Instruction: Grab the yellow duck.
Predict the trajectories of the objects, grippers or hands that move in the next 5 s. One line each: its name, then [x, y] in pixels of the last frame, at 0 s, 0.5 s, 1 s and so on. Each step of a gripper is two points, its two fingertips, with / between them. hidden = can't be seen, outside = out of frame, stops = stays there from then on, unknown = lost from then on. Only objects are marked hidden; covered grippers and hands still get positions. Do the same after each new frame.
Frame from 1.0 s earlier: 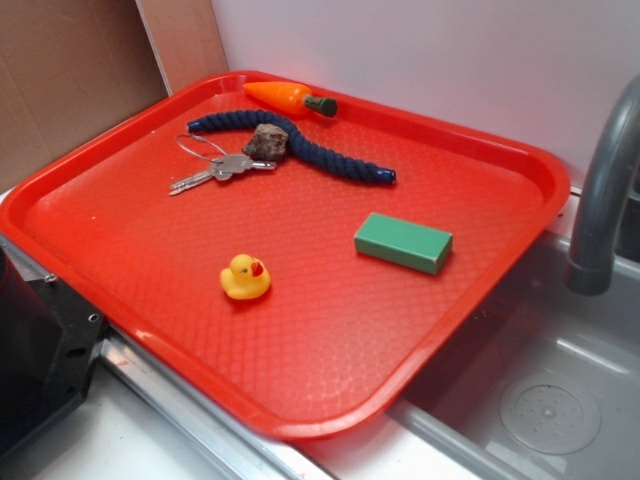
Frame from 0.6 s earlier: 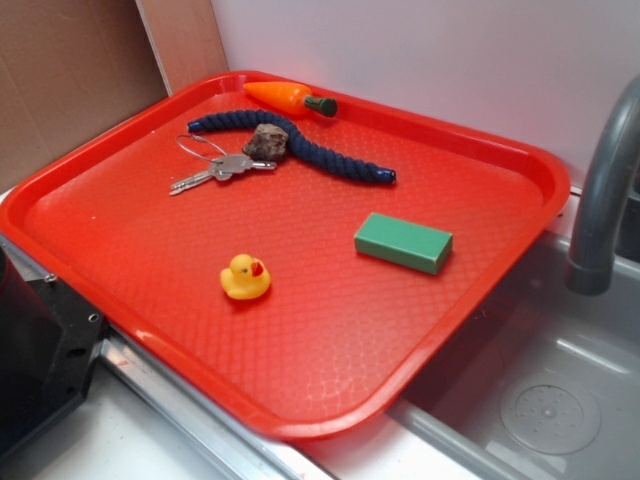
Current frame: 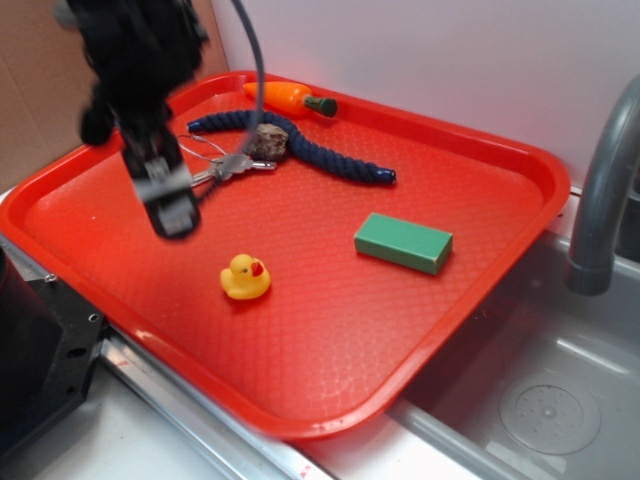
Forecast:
yellow rubber duck: [246, 278] [246, 278] [246, 278] hidden [241, 286] [185, 305] [174, 309] [174, 309] [174, 309] [172, 306] [164, 293]
robot's right gripper: [179, 181]/[200, 235] [221, 225]/[232, 280] [226, 228]/[237, 281] [260, 255]/[268, 316] [283, 265]/[292, 326] [249, 275]/[256, 322] [239, 274]/[249, 334] [154, 282]/[187, 335] [159, 291]/[196, 341] [171, 300]/[207, 338] [171, 302]/[199, 332]

